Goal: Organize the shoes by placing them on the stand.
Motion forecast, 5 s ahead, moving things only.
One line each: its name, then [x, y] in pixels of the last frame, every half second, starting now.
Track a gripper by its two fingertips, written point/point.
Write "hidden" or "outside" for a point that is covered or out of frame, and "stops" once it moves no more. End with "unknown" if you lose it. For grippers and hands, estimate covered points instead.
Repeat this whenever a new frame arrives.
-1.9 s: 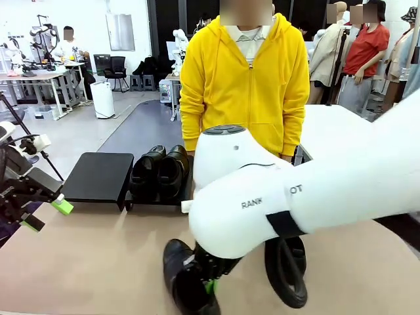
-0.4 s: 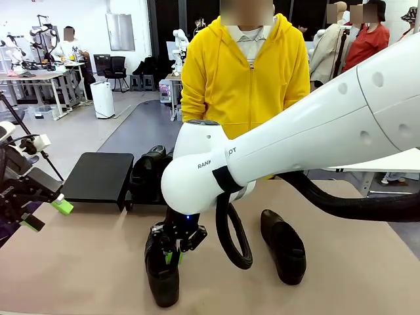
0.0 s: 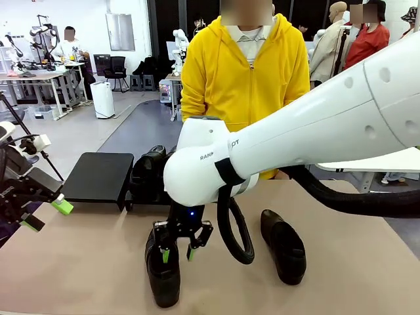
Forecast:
robot's left gripper: [68, 212]/[43, 226] [68, 211]/[43, 226] [68, 211]/[43, 226] [68, 211]/[43, 226] [68, 211]/[43, 226] [79, 207]/[54, 224] [202, 205]/[173, 229] [207, 205]/[177, 226] [207, 231]/[174, 249] [202, 235]/[171, 251] [203, 242]/[172, 256]
robot's right gripper: [189, 259]/[166, 259] [263, 232]/[229, 233] [384, 211]/[355, 200] outside/[399, 204] stops

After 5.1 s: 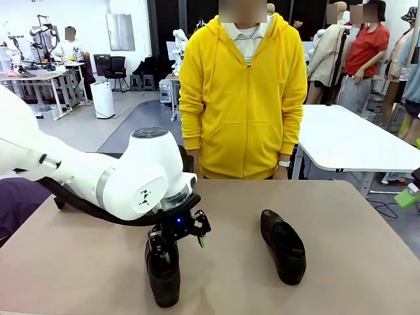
black leather shoe: [163, 264] [164, 264] [165, 264] [165, 263] [156, 259] [131, 243] [128, 239] [113, 224] [42, 167] [52, 164] [55, 166]
robot's left gripper: [202, 245]/[171, 258] [194, 252]/[175, 260] [185, 259]/[181, 260] [186, 260]/[185, 261] [175, 256]/[173, 256] [149, 238]/[148, 238] [149, 238]/[147, 238] [131, 225]/[129, 225] [53, 167]/[51, 167] [58, 163]/[56, 163] [59, 167]/[58, 167]

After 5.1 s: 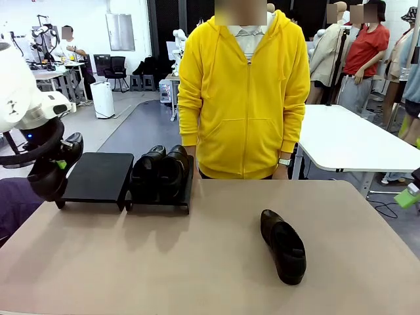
black leather shoe: [56, 167] [71, 159] [80, 163] [83, 167] [84, 171] stops
robot's left gripper: [62, 165]/[61, 165] [77, 158]/[76, 158] [86, 161]/[85, 161] [86, 166]/[85, 166] [92, 163]/[80, 162] [89, 154]/[66, 149] [49, 164]/[31, 160] [20, 183]/[3, 189] [29, 182]/[12, 185] stops
robot's right gripper: outside/[399, 203] outside/[399, 203] outside/[399, 203] outside/[399, 203] outside/[399, 203] outside/[399, 203] outside/[399, 203] outside/[399, 203] outside/[399, 203] outside/[399, 203] [360, 215]/[326, 216]

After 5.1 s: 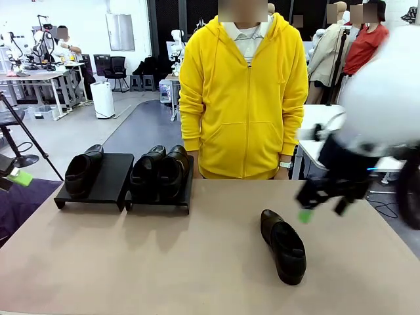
black leather shoe: [284, 247] [284, 247] [284, 247] [284, 247] [284, 247] [284, 247] [283, 246] [282, 246] [296, 250] [314, 257] [292, 264]
robot's right gripper: [334, 215]/[300, 219] [300, 215]/[266, 219] [296, 219]/[263, 222] [293, 233]/[262, 233] [288, 244]/[256, 242] [286, 252]/[257, 250] [276, 252]/[262, 251] [271, 248]/[270, 248] [286, 237]/[284, 237] [312, 260]/[310, 260] [306, 265]/[304, 265]

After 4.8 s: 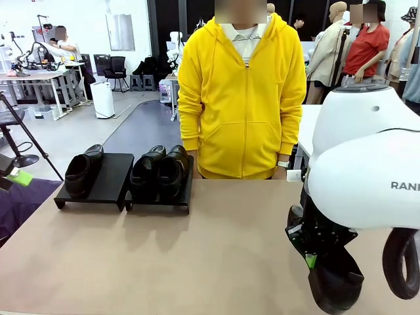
black leather shoe: [325, 261] [243, 270] [157, 248] [137, 243] [149, 250] [169, 259] [163, 274] stops
robot's right gripper: [313, 263]/[311, 263] [241, 270]/[239, 270] [119, 248]/[117, 248] [117, 242]/[115, 242] [118, 244]/[116, 244] [152, 257]/[150, 257] [159, 261]/[150, 261] [170, 260]/[142, 257] [179, 243]/[140, 240] [261, 214]/[221, 206] [265, 223]/[226, 216]

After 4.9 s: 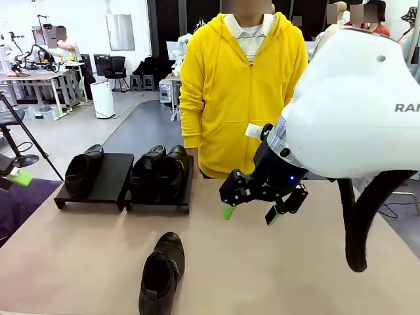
robot's left gripper: [28, 181]/[11, 185] [28, 181]/[11, 185] [28, 181]/[11, 185] [28, 181]/[11, 185] [28, 181]/[11, 185] [37, 180]/[18, 184] [116, 199]/[87, 198] [143, 232]/[113, 226] [164, 269]/[135, 262] [162, 287]/[131, 281] [157, 285]/[138, 281]
robot's right gripper: [266, 223]/[227, 215] [307, 220]/[273, 200] outside outside outside stops

